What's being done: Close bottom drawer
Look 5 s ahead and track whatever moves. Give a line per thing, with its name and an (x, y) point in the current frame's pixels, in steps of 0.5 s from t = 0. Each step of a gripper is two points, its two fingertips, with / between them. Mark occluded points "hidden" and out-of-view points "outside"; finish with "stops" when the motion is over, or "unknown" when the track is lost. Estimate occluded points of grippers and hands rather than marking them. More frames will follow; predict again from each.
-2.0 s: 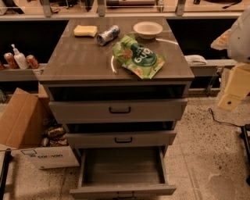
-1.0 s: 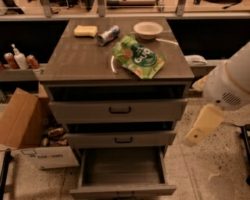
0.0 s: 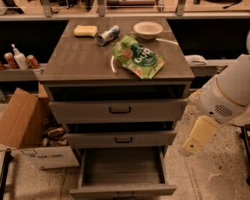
robot gripper with yellow fingers: (184, 155)/(182, 146) (177, 175)/(174, 167) (168, 191)/(166, 184) (161, 198)/(159, 196) (159, 198)/(157, 198) (155, 198)/(154, 198) (154, 198)/(153, 198) (151, 198)/(150, 198) (148, 198)/(147, 198) (148, 198)/(147, 196) (148, 198)/(147, 195)

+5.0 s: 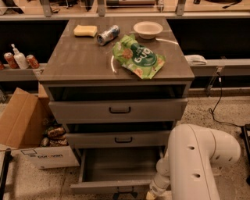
grey drawer with black handle: (123, 170) (123, 166) (123, 162) (123, 157) (122, 153) (122, 153) (122, 153) (122, 152) (122, 150) (122, 149) (122, 147)
robot gripper with yellow fingers: (148, 198)/(147, 195) (149, 198)/(147, 194) (149, 195)/(146, 190) (149, 189)/(146, 184) (148, 180)/(144, 175) (146, 179)/(143, 174) (144, 176)/(141, 170) (141, 172)/(138, 167) (141, 168)/(138, 163) (141, 166)/(138, 161) (141, 165)/(138, 160)

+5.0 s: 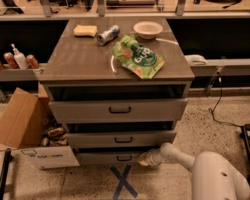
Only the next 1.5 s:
robot gripper with yellow fingers: (141, 165)/(138, 160) (141, 164)/(138, 159) (142, 164)/(139, 159) (145, 169)/(142, 163)

